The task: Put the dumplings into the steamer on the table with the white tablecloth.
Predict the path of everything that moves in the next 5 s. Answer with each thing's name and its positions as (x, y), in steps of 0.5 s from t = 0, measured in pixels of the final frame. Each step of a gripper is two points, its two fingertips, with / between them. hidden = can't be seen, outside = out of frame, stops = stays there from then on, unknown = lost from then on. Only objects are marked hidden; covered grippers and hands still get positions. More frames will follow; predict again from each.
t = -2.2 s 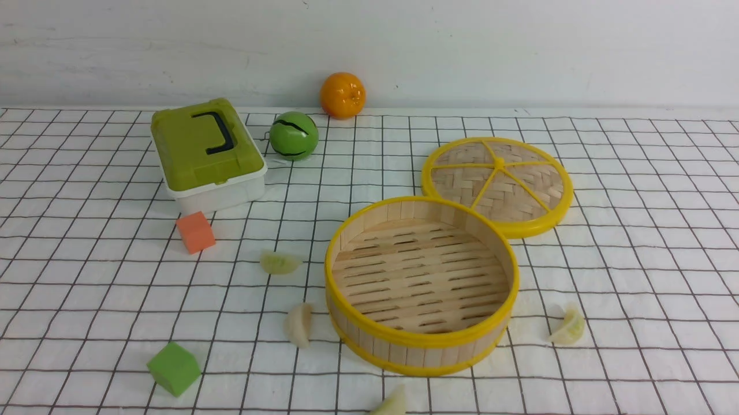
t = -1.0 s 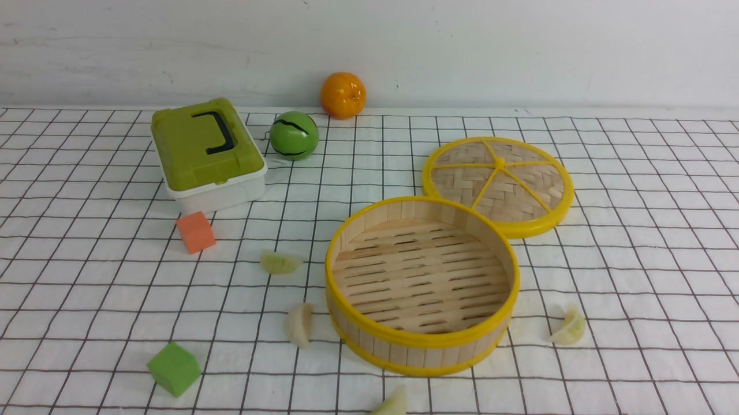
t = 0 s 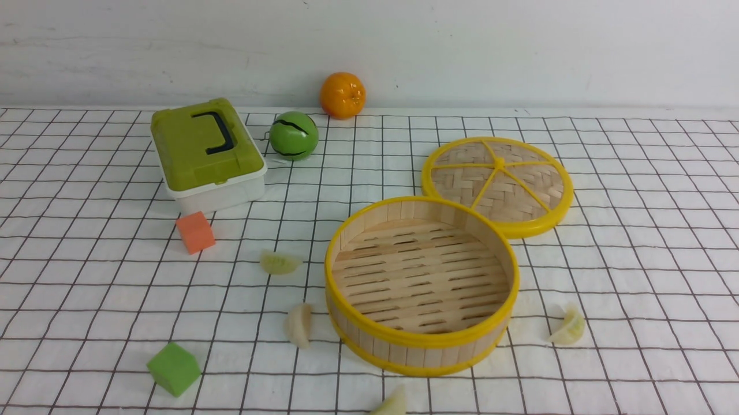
pale green dumpling: (279, 263) (279, 263) (279, 263) (279, 263) (279, 263) (279, 263) (279, 264) (279, 265) (318, 215) (401, 226) (437, 260)
robot's left gripper: outside outside outside outside outside (194, 293)/(214, 293) (245, 252)/(292, 228) (258, 271)/(291, 250) (278, 220)/(293, 216) (440, 230)/(456, 233) (426, 253)/(448, 255)
robot's right gripper: outside outside outside outside (712, 347)/(712, 347) outside outside (656, 409)/(658, 408) (656, 410)/(658, 409) outside outside

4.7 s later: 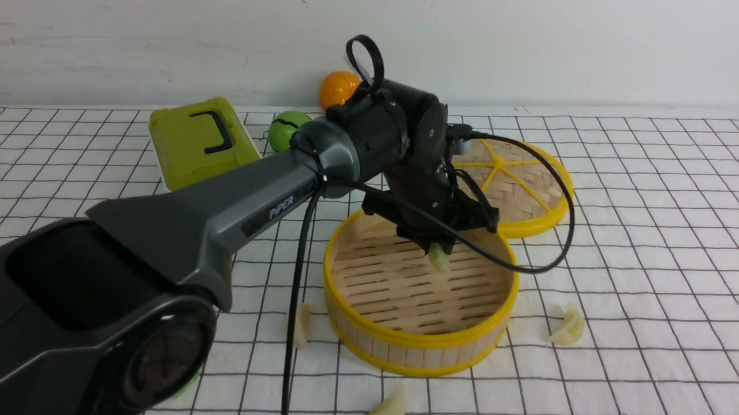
white dumpling: (300, 324) (300, 324) (300, 324) (300, 324) (292, 327) (290, 265) (370, 257) (398, 250) (396, 258) (398, 256) hidden
robot's left gripper: (436, 244)/(451, 246) (408, 242)/(447, 248) (266, 200)/(318, 206) (247, 305)/(293, 307) (281, 324)/(301, 325) (280, 267)/(297, 267) (387, 234)/(403, 232) (396, 246)/(411, 247) (379, 254)/(410, 256) (322, 251)/(365, 268) (383, 387)/outside

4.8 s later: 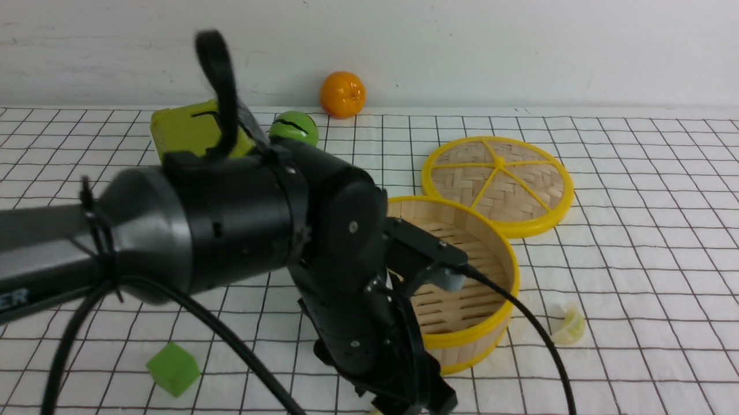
pale green dumpling: (391, 405) hidden hidden (388, 251) (376, 278) stops
pale green dumpling: (568, 326) (568, 326) (568, 326) (568, 326) (568, 326) (568, 326) (568, 326) hidden hidden (520, 252) hidden
robot's left gripper: (368, 375)/(406, 406) (380, 406)/outside (374, 362)/(397, 379) (368, 231)/(392, 237) (366, 279)/(397, 286) (310, 214)/(363, 231) (207, 344)/(250, 359) outside outside (56, 398)/(90, 407) outside
robot's right gripper: outside outside outside outside outside (689, 370)/(717, 364) (569, 310)/(624, 309) (553, 336)/(585, 338) (595, 319)/(596, 319) (554, 265)/(555, 265) (448, 308)/(449, 307)

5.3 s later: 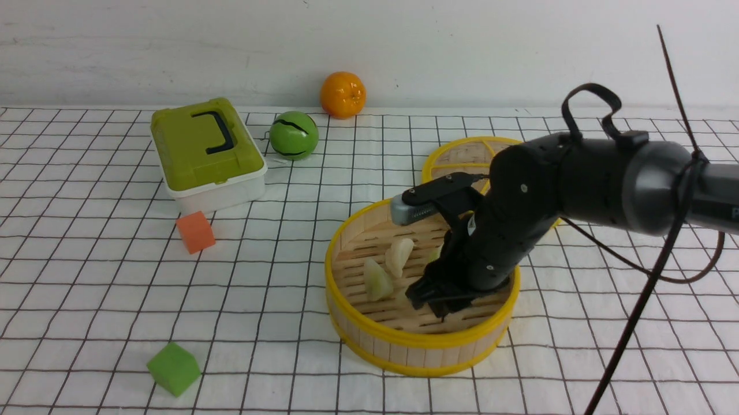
robot's right gripper: (433, 310)/(454, 299) (510, 218)/(530, 209) (667, 206)/(667, 206) (695, 214)/(696, 214) outside outside outside stops

